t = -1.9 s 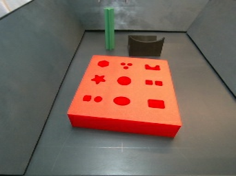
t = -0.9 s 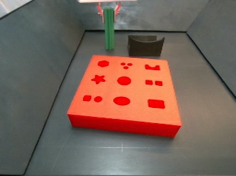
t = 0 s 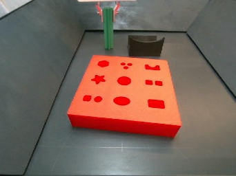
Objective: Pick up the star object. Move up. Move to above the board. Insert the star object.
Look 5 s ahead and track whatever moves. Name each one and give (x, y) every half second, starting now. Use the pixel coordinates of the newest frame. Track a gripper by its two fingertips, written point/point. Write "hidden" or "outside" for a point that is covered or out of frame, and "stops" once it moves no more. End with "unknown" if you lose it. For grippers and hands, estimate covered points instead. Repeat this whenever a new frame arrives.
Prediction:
green star-shaped peg: (108, 28) (108, 19) (108, 10) (108, 4) hidden hidden (107, 2) (111, 6) (115, 11) (115, 12) (103, 22)
gripper: (114, 22)/(104, 22) (115, 16)/(105, 17) (114, 1)/(104, 1) outside outside outside outside outside outside outside outside

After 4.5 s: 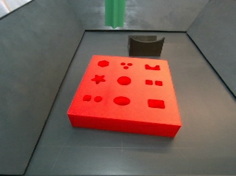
green star-shaped peg: (115, 12) (103, 22) (92, 35) (93, 39) (94, 43) (95, 47) (96, 48) (97, 49) (96, 52) (94, 55) (93, 58)
gripper: outside outside (103, 28)/(84, 27) (103, 41)/(85, 40) (103, 40)/(86, 40) (105, 39)/(88, 38) (107, 39)/(89, 39) (108, 41)/(91, 41) (105, 44)/(88, 44) (103, 48)/(86, 47) (102, 57)/(86, 57)

